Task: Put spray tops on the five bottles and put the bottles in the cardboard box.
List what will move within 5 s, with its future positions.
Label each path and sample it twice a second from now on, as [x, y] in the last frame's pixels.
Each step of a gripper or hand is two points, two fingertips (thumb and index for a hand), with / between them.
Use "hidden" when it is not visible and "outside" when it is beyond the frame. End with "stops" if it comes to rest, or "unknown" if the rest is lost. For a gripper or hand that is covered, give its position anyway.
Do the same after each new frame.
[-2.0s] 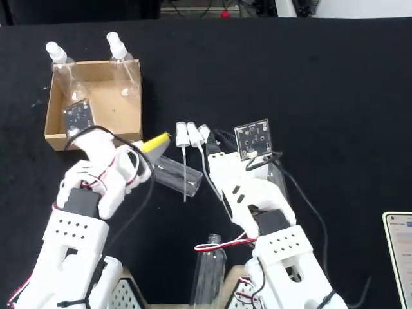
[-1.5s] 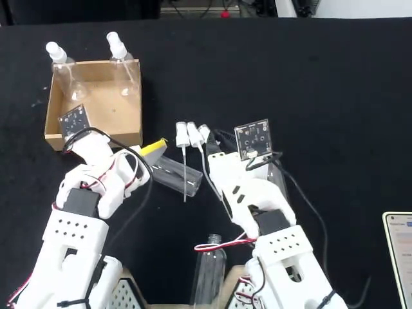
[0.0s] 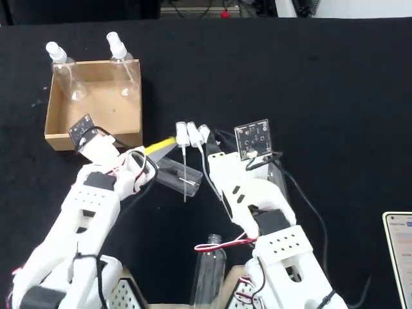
clear plastic bottle: [171, 174] [150, 197] [133, 214] [126, 212] [122, 211] [122, 211] [122, 211] [124, 206] [131, 196] [137, 187] [136, 192]
left gripper: [176, 138]/[141, 164] [163, 159]/[136, 173] [150, 174]/[130, 179] [141, 170]/[119, 175] [140, 178]/[113, 177] [149, 202]/[114, 188] [152, 214]/[115, 195] [152, 208]/[120, 192] [158, 187]/[126, 179] [162, 170]/[131, 169] [162, 175]/[130, 173]
right gripper: [210, 132]/[214, 129] [210, 132]/[214, 129] [210, 132]/[214, 129] [210, 132]/[214, 129] [210, 132]/[214, 129] [210, 132]/[214, 129] [210, 132]/[214, 129] [210, 134]/[215, 131] [211, 138]/[216, 135] [211, 140]/[216, 137] [201, 140]/[209, 137]

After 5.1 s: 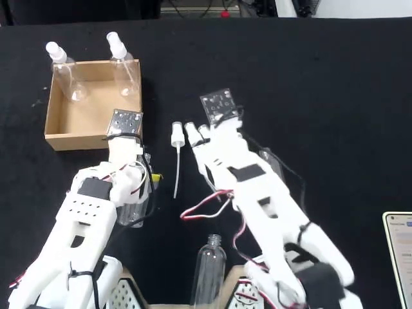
clear plastic bottle: [136, 194] [122, 191] [122, 195] stops
left gripper: [162, 176]/[130, 174] [144, 170]/[111, 172] [145, 175]/[112, 175] stops
right gripper: [199, 140]/[207, 137] [191, 149]/[202, 143] [178, 146]/[192, 140] [173, 145]/[188, 137] [173, 144]/[188, 136] [172, 143]/[187, 135] [172, 142]/[186, 133] [171, 140]/[185, 132] [167, 136]/[182, 129] [171, 135]/[184, 128] [174, 126]/[188, 118]

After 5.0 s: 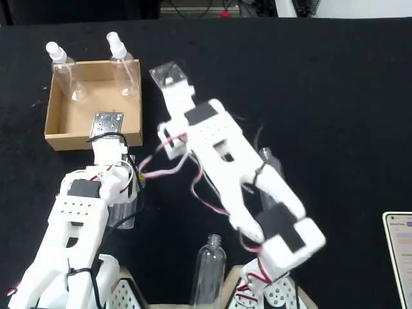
clear plastic bottle: [124, 195] [124, 195] [124, 195] [124, 195] [124, 195] [124, 192] [130, 177] [147, 158] [164, 160] stops
white spray top with tube: hidden hidden hidden hidden hidden hidden hidden [211, 81] [183, 54] [163, 55] [173, 73]
left gripper: [147, 176]/[114, 176] [147, 176]/[114, 176] [147, 176]/[114, 176] [147, 176]/[114, 176] [147, 175]/[114, 175] [147, 172]/[114, 172] [154, 161]/[120, 159] [172, 148]/[138, 140] [189, 150]/[155, 138] stops
right gripper: [174, 126]/[188, 118] [182, 156]/[194, 147] [175, 147]/[187, 138] [173, 146]/[184, 138] [175, 143]/[184, 135] [182, 127]/[192, 119] [196, 103]/[209, 96] [200, 67]/[217, 63] [172, 41]/[191, 36] [151, 44]/[170, 37] [162, 64]/[182, 57]

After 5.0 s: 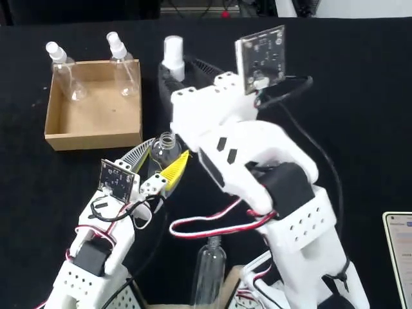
clear plastic bottle: [164, 160] [164, 160] [164, 160] [164, 160] [164, 160] [164, 159] [165, 160] [165, 160] [165, 160] [156, 154] [115, 131]
white spray top with tube: [173, 73] [162, 75] [166, 102] [170, 130] [168, 141] [163, 142] [165, 145] [165, 146] [166, 146] [157, 142] [112, 123]
left gripper: [189, 150]/[155, 138] [190, 151]/[156, 138] [189, 151]/[156, 138] [189, 152]/[157, 138] [188, 152]/[155, 139] [187, 151]/[152, 139] [189, 150]/[154, 138] [189, 151]/[154, 138] [188, 151]/[156, 138] [180, 145]/[146, 134] [137, 117]/[96, 117]
right gripper: [162, 64]/[182, 57] [151, 66]/[170, 58] [157, 95]/[177, 86] [164, 123]/[184, 114] [162, 136]/[181, 126] [153, 140]/[171, 127] [152, 143]/[175, 130] [153, 134]/[160, 128] [164, 126]/[170, 122] [181, 121]/[188, 117] [201, 136]/[208, 133]

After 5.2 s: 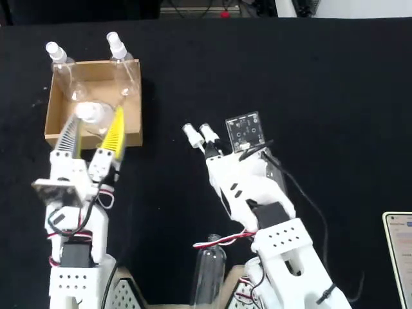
clear plastic bottle: [98, 122] [89, 110] [83, 100] [89, 96] [94, 92] [95, 89] [93, 88] [90, 86] stops
white spray top with tube: [93, 116] [85, 96] [80, 79] [85, 78] [91, 76] [92, 74] [90, 72] [87, 70] stops
left gripper: [120, 106]/[77, 111] [110, 91]/[71, 96] [103, 79]/[67, 84] [106, 75]/[73, 79] [109, 70]/[79, 74] [110, 68]/[80, 72] [108, 66]/[79, 70] [105, 66]/[76, 70] stops
right gripper: [210, 142]/[216, 139] [204, 148]/[210, 145] [199, 153]/[205, 149] stops
human hand: outside outside outside outside [37, 299]/[44, 308] [40, 294]/[48, 306] [41, 291]/[49, 304] [39, 291]/[47, 304] [40, 291]/[48, 303] [44, 292]/[52, 304] [46, 294]/[53, 305]

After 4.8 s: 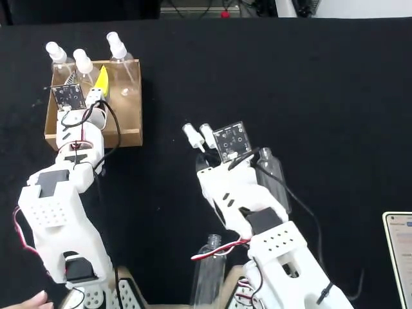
left gripper: [104, 65]/[75, 70] [106, 69]/[77, 73] [110, 73]/[78, 76] [109, 71]/[78, 75] [105, 74]/[73, 78] [105, 73]/[72, 77] [104, 72]/[72, 77] [101, 73]/[67, 79] [83, 84]/[49, 92] [65, 101]/[31, 112] [51, 133]/[17, 148]
human hand: [45, 293]/[53, 304] [42, 294]/[49, 306] [32, 294]/[39, 306] [29, 295]/[36, 307] [26, 301]/[32, 308] outside outside outside outside outside outside

